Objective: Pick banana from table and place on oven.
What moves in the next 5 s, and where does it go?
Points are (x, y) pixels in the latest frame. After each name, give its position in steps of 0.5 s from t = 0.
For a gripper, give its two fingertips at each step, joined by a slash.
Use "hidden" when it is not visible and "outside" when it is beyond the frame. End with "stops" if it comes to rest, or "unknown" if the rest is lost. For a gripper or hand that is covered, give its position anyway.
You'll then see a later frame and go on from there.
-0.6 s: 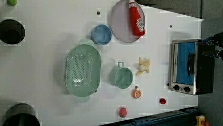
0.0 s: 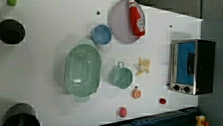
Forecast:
peeled toy banana: (143, 66) (143, 66) (143, 66) (143, 66) (144, 66) (145, 65) (165, 58) (185, 59) (202, 63) (218, 68) (214, 63)
black two-finger gripper: outside outside (159, 65)/(168, 76) (147, 61)/(154, 72) (141, 63)/(148, 72) (141, 66)/(146, 71) (159, 60)/(165, 66) (179, 60)/(184, 66) (197, 64)/(202, 71) (214, 68)/(219, 74) (210, 63)/(215, 69)

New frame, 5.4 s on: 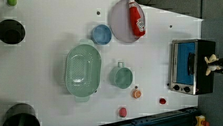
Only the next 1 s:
black two-finger gripper: (208, 64)/(213, 71) (213, 63)/(220, 74) outside

